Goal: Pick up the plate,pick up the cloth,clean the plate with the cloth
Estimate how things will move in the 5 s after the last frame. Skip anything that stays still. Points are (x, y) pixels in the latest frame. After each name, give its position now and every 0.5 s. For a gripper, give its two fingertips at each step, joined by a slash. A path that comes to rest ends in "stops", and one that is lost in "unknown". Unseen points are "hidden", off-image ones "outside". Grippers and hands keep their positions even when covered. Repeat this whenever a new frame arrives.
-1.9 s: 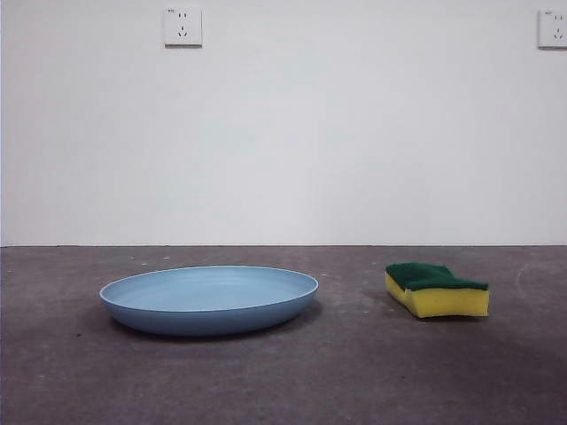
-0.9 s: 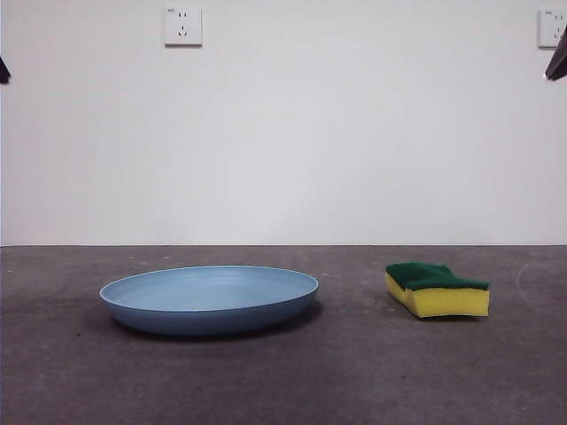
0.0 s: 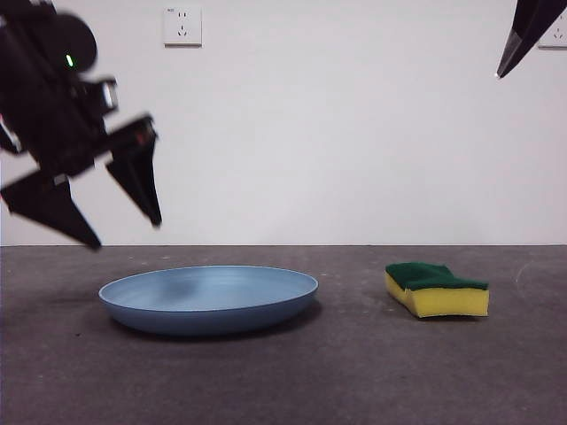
blue plate: (209, 300) (209, 300) (217, 296) (187, 133) (168, 78) (159, 124) (255, 144) (307, 122) (281, 150) (281, 143) (284, 157)
yellow and green sponge: (437, 290) (437, 290) (437, 290) (437, 290) (433, 292) (407, 223) (343, 109) (291, 122) (341, 121) (289, 138) (327, 140)
left gripper: (98, 248)/(159, 225) (119, 292)/(153, 289) (135, 283)/(142, 282) (102, 125)/(108, 123) (82, 71)/(89, 69) (74, 104)/(82, 104) (165, 133)/(171, 132) (206, 111)/(212, 109) (180, 136)/(187, 135) (185, 127)/(192, 126) (187, 129)/(194, 128)
right gripper: (498, 77)/(565, 102) (498, 77)/(565, 102) (495, 82)/(564, 106) (417, 198)/(490, 215) (403, 277)/(457, 275) (410, 220)/(422, 216) (344, 104)/(355, 107) (295, 119)/(308, 123) (340, 122)/(352, 121) (290, 132)/(303, 136) (327, 141)/(339, 139)

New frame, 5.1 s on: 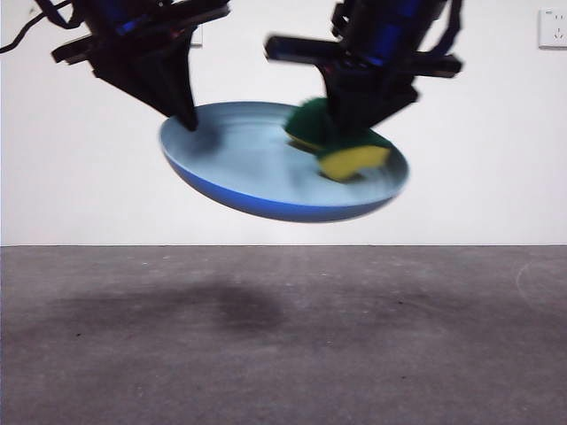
blue plate: (284, 161) (297, 156) (283, 163) (222, 245) (207, 299) stops
yellow and green sponge: (338, 140) (291, 176) (329, 113) hidden (492, 0) (491, 7) (430, 239) (448, 291) (453, 294) stops
left gripper: (187, 130)/(194, 129) (202, 119)/(209, 118) (187, 134)/(195, 133) (142, 210)/(150, 210) (128, 285)/(136, 285) (100, 291)/(126, 291) (74, 114)/(139, 111) (47, 61)/(113, 50) (51, 66)/(97, 59) outside (0, 26)/(22, 13)
right gripper: (338, 143)/(350, 139) (292, 169)/(307, 172) (329, 115)/(341, 112) outside outside outside (424, 242)/(438, 237) (407, 289)/(468, 278) (421, 138)/(483, 148) outside outside

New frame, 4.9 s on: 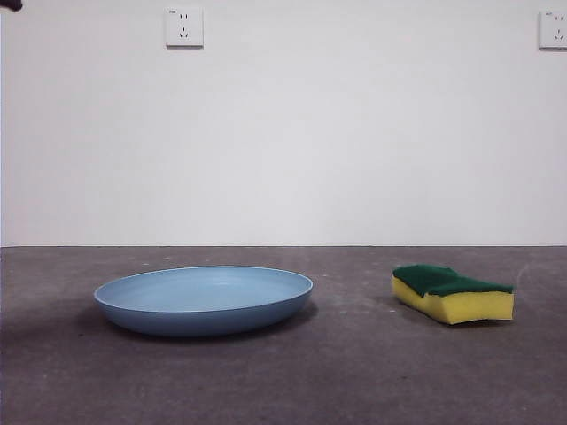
left gripper: (0, 22)/(20, 8) (0, 40)/(29, 32) outside outside outside outside outside outside outside outside outside

